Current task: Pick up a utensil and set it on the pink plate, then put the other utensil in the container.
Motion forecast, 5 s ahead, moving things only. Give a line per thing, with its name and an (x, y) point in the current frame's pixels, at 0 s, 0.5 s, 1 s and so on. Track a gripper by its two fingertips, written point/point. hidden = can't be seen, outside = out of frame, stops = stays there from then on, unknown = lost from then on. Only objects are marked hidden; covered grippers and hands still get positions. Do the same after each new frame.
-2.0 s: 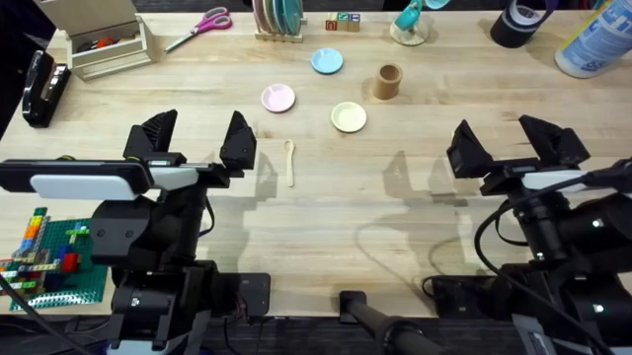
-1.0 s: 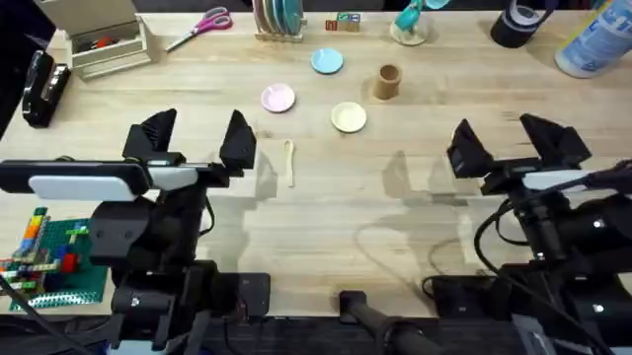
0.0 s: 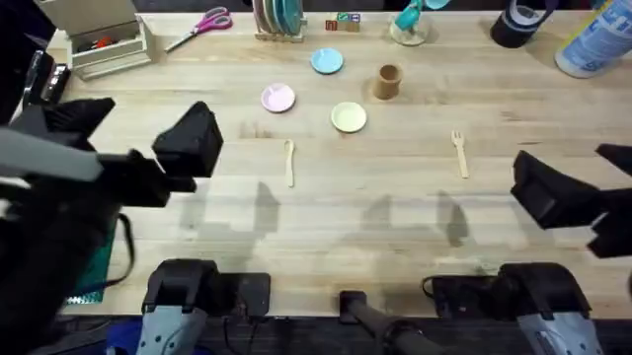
robot's left gripper: (112, 100)/(193, 102) (107, 100)/(191, 106) (129, 114)/(206, 119) (161, 131)/(229, 130) (227, 140)/(285, 143) (259, 144)/(307, 144) (270, 156)/(314, 156) (275, 156)/(317, 156) (277, 156)/(316, 155) (295, 157)/(296, 157) (297, 146)/(297, 146)
robot's right gripper: (527, 151)/(603, 146) (533, 156)/(609, 152) (509, 153)/(576, 151) (498, 154)/(562, 152) stops

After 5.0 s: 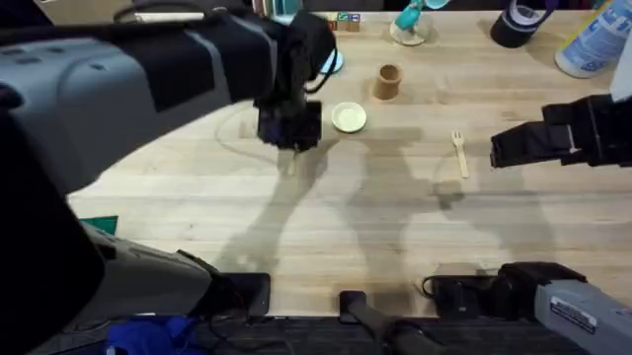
wooden spoon: (293, 152) (272, 104) (270, 92) (273, 93) (276, 95) stops
robot's left gripper: (297, 146)/(297, 146) (275, 96)/(275, 96) (270, 81)/(270, 81) (279, 84)/(279, 84) (280, 91)/(281, 91) (275, 95)/(283, 94) (254, 92)/(289, 90) (234, 88)/(283, 87) (197, 80)/(266, 80) (171, 131)/(243, 140) (170, 131)/(242, 151)

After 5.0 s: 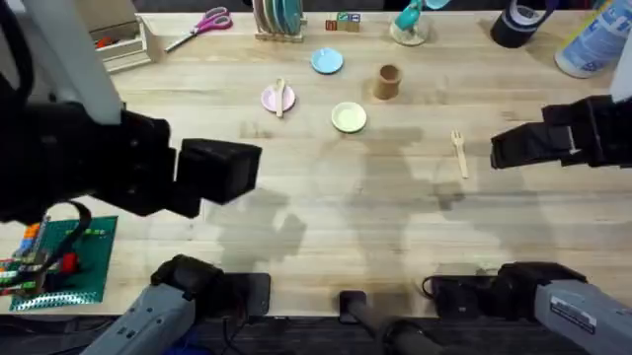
robot's left gripper: (170, 131)/(242, 151) (228, 106)/(285, 142) (241, 86)/(298, 124) stops
robot's right gripper: (498, 160)/(563, 158) (498, 159)/(563, 157) (498, 159)/(563, 158) (489, 140)/(550, 138) (465, 144)/(518, 141) (455, 146)/(504, 144) (442, 159)/(487, 157) (439, 148)/(482, 150) (439, 145)/(482, 149) (450, 142)/(471, 144) (451, 140)/(479, 142)

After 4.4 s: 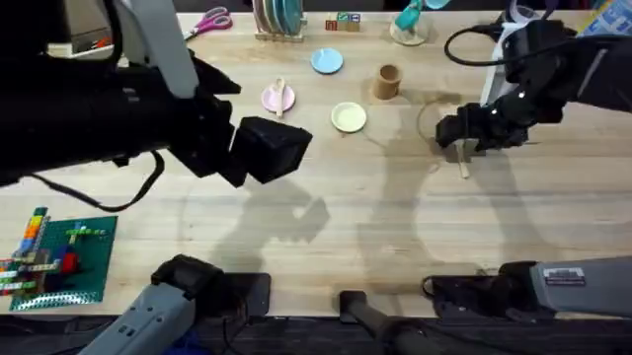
wooden fork: (460, 154) (460, 154) (461, 153) (461, 153) (460, 152) (454, 144) (441, 102) (425, 49) (397, 32) (389, 41) (388, 51)
robot's right gripper: (446, 143)/(475, 145) (452, 140)/(472, 142) (452, 142)/(479, 146) (445, 144)/(475, 149) (453, 147)/(464, 149) (455, 146)/(455, 146) (444, 92)/(444, 92) (428, 37)/(428, 37) (396, 21)/(396, 21) (390, 35)/(390, 35) (390, 44)/(390, 44)

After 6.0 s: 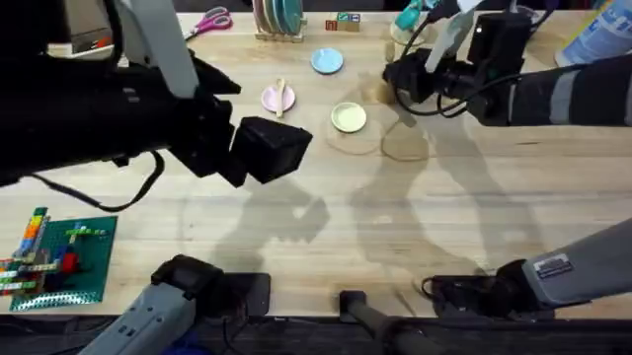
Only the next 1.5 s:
robot's right gripper: (391, 65)/(391, 65) (386, 68)/(395, 61) (379, 57)/(413, 33) (395, 60)/(434, 35)

